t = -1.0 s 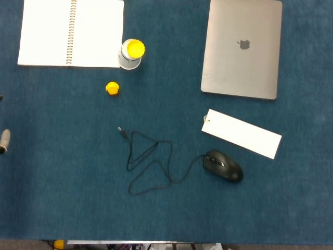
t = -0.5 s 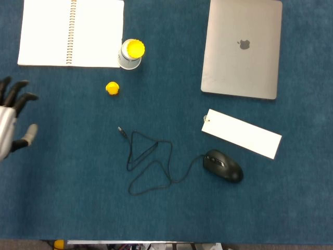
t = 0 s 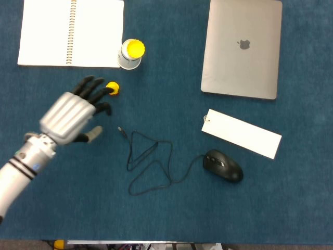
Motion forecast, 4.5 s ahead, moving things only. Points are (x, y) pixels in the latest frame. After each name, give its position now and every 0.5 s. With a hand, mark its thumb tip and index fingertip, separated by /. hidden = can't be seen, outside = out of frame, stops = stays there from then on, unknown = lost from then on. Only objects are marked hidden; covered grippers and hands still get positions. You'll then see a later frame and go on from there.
black USB plug of the mouse cable: (122, 132) (122, 132) (122, 132) (122, 132) (122, 132) (120, 133) (116, 135) (108, 126) (98, 114) (96, 116)
silver and black robot hand: (100, 129)/(109, 114) (123, 135)/(134, 122) (122, 137)/(132, 127) (123, 140)/(131, 131) (120, 137)/(126, 130) (119, 137)/(121, 132) (118, 138)/(118, 134) (110, 129)/(110, 125) (101, 117)/(100, 113) (100, 119)/(99, 115)

